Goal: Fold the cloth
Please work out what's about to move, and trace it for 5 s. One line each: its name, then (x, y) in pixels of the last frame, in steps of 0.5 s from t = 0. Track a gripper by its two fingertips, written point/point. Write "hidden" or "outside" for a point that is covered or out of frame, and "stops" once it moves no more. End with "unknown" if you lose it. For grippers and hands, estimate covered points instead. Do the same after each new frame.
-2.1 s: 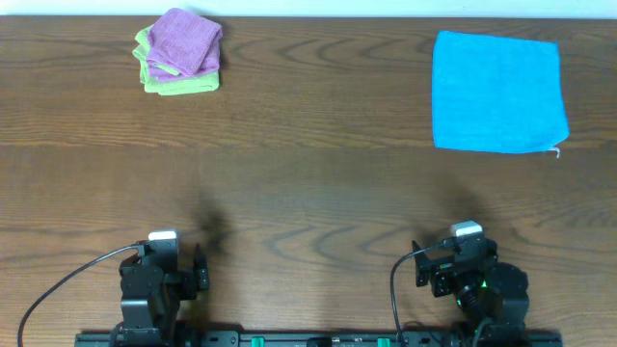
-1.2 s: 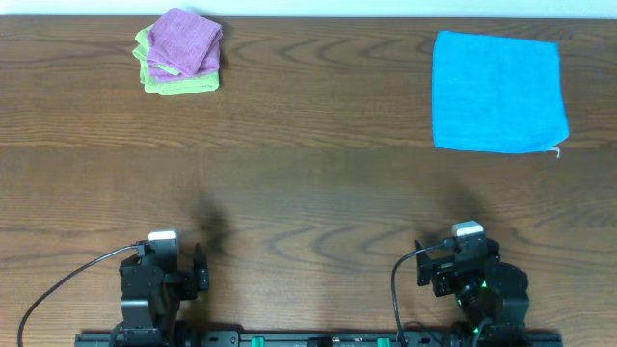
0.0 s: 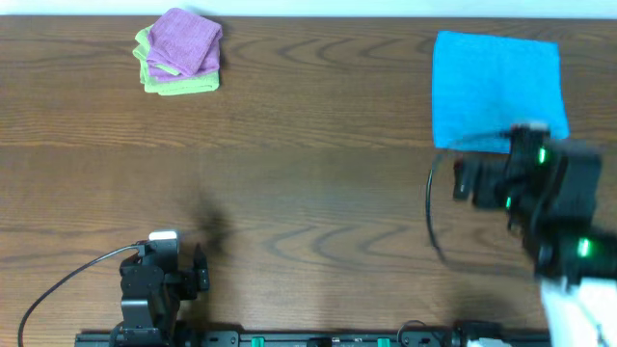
right gripper: (458, 161)/(460, 168) (452, 101)/(452, 108) (445, 97)/(448, 102) (439, 108)/(445, 109) (433, 119)/(443, 116) (431, 126)/(443, 123) (432, 130)/(444, 127) (436, 135)/(445, 131) (440, 137)/(445, 134) (434, 138)/(440, 135) (432, 138)/(437, 136)

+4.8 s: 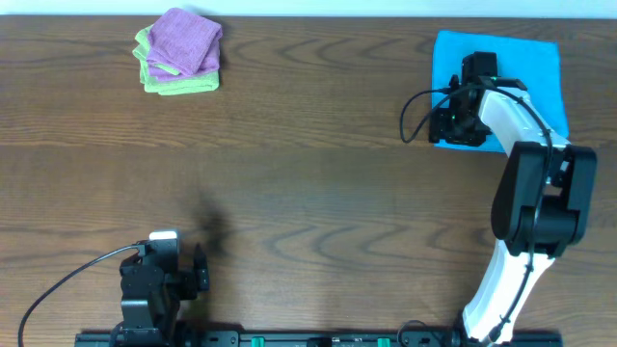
blue cloth: (497, 93) (493, 95) (442, 121) (398, 146) (355, 170) (337, 179) stops
left gripper: (199, 244)/(199, 249) (199, 244)/(199, 249) (199, 244)/(199, 249) (199, 244)/(199, 249) (199, 244)/(199, 249) (205, 243)/(205, 248) (216, 242)/(215, 247) (227, 240)/(226, 246) (243, 212)/(236, 221) (264, 195)/(243, 210) (274, 190)/(249, 207)
right gripper: (432, 138)/(438, 136) (431, 139)/(436, 137) (367, 158)/(372, 157) (321, 172)/(328, 174) (275, 186)/(285, 191) (283, 204)/(296, 215) (328, 226)/(344, 244) (373, 247)/(391, 273) (372, 243)/(390, 270) (374, 238)/(390, 266) (375, 236)/(390, 263)

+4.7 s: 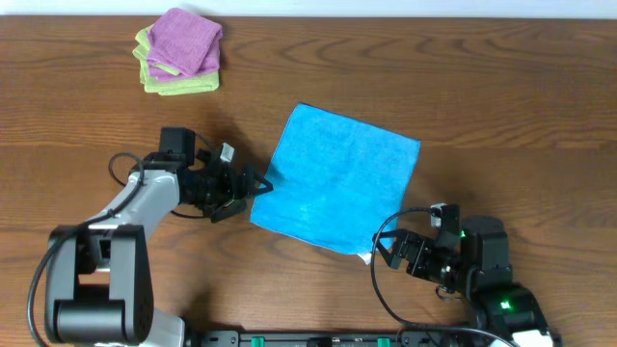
left gripper: (273, 188)/(246, 205) (276, 191)/(251, 208) (277, 196)/(258, 210) (275, 205)/(267, 209) stops
right gripper: (375, 236)/(390, 264) (376, 235)/(390, 262) (375, 234)/(388, 259) (371, 232)/(384, 255) (367, 229)/(381, 249) (362, 239)/(379, 255) (358, 249)/(377, 261) (358, 245)/(378, 259) (359, 241)/(376, 258) (355, 250)/(371, 265) (359, 251)/(373, 267)

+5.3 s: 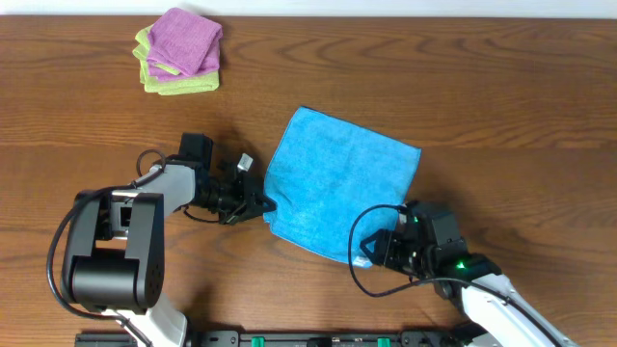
blue cloth: (341, 186) (342, 190) (336, 194) (336, 181) (336, 168) (337, 162) (338, 160) (339, 159) (337, 156) stops
left gripper: (277, 206)/(270, 209) (277, 206)/(270, 209) (268, 206)/(262, 210) (272, 181)/(266, 186) (275, 156)/(269, 161) (279, 142)/(274, 147) (284, 135)/(279, 141) (288, 129)/(283, 134) (285, 122)/(277, 130) (279, 114)/(266, 128) (278, 106)/(269, 121)
right gripper: (361, 244)/(372, 262) (369, 255)/(377, 267) (372, 253)/(381, 265) (381, 228)/(388, 239) (391, 203)/(394, 212) (395, 189)/(397, 197) (397, 182)/(398, 191) (398, 175)/(398, 184) (401, 169)/(399, 181) (403, 165)/(401, 181) (397, 167)/(400, 181)

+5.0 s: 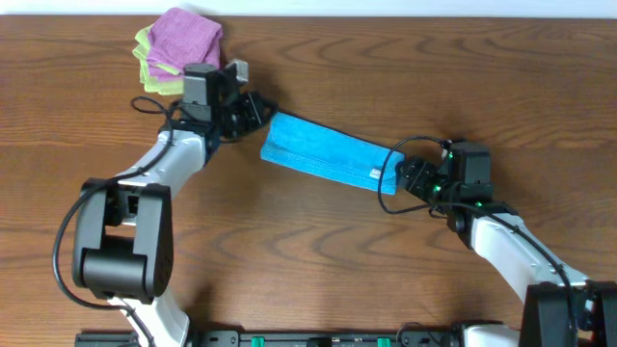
blue cloth: (333, 153) (333, 153) (332, 153) (332, 153) (331, 152) (329, 150) (321, 145) (311, 140) (302, 136) (296, 137) (293, 137)
left gripper: (278, 106)/(269, 121) (288, 133)/(274, 147) (287, 135)/(275, 147) (286, 137)/(276, 147) (286, 139)/(277, 148) (286, 140)/(277, 148) (285, 139)/(276, 147) (282, 136)/(274, 144) (280, 132)/(272, 141) (270, 127)/(262, 137) (250, 109)/(243, 118)
right gripper: (397, 167)/(400, 181) (393, 169)/(397, 183) (390, 168)/(393, 181) (386, 168)/(390, 179) (382, 161)/(386, 173) (378, 146)/(381, 158) (359, 133)/(362, 145) (330, 120)/(334, 134) (305, 113)/(308, 126) (292, 120)/(297, 132) (283, 123)/(288, 135)

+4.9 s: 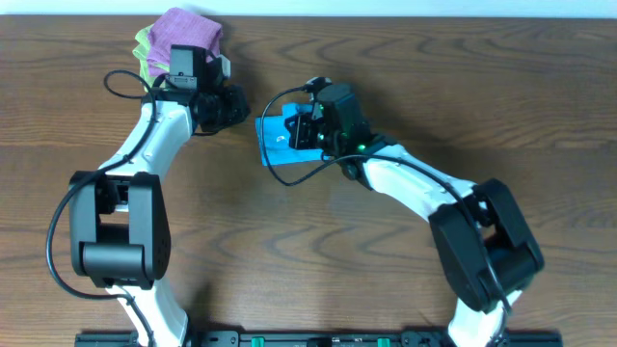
blue cloth: (293, 137) (293, 138) (292, 138) (292, 139) (292, 139) (292, 139) (293, 139) (294, 139) (295, 139) (298, 139) (304, 125)
left gripper: (251, 109)/(244, 118) (247, 110)/(241, 118) (244, 111)/(237, 119) (249, 109)/(228, 124) (255, 114)/(222, 136) (263, 131)/(231, 156) (272, 140)/(243, 164) (280, 138)/(253, 162) (288, 137)/(261, 160) (294, 136)/(266, 158) (294, 126)/(282, 135)
right gripper: (285, 122)/(290, 134) (273, 125)/(281, 140) (260, 128)/(272, 146) (305, 120)/(316, 139) (372, 149)/(383, 171) (398, 203)/(411, 236) (401, 225)/(414, 262) stops

